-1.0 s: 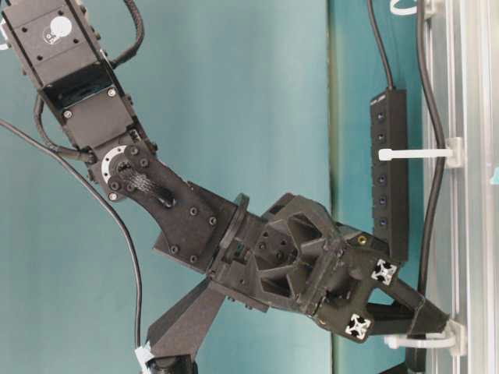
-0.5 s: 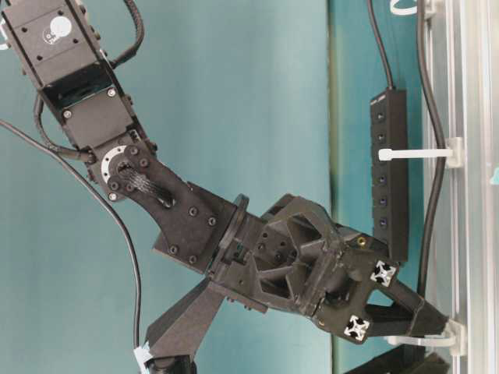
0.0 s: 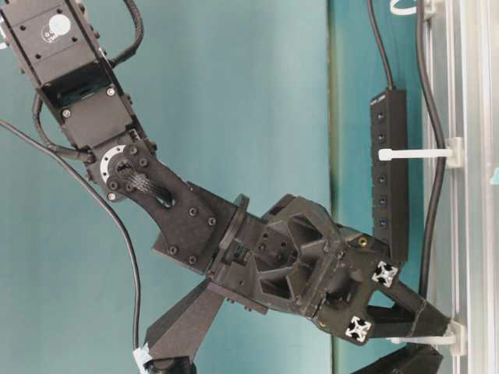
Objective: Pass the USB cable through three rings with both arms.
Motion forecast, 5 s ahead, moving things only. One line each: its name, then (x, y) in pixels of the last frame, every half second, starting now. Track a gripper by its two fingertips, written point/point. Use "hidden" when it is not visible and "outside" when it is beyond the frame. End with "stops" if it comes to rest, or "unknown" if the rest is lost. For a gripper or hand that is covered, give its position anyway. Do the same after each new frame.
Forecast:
left gripper: (448, 327)/(441, 324) (448, 323)/(440, 322) (421, 279)/(414, 277) (394, 236)/(388, 232) (376, 187)/(368, 184) (373, 131)/(357, 132) (371, 76)/(346, 80) (369, 27)/(341, 35) (362, 3)/(336, 14) (343, 4)/(321, 17) (324, 10)/(303, 25)

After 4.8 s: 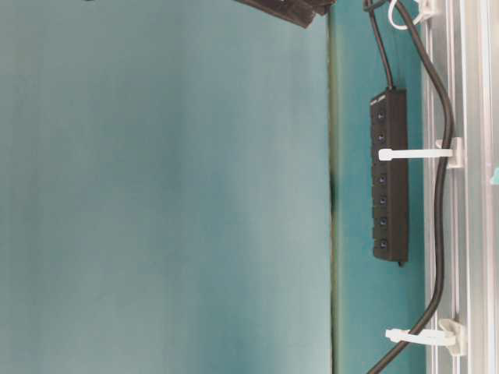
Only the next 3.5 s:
left gripper: (331, 7)/(310, 21) (313, 13)/(293, 31) (230, 19)/(225, 40) (216, 18)/(213, 39) (209, 17)/(208, 38) stops

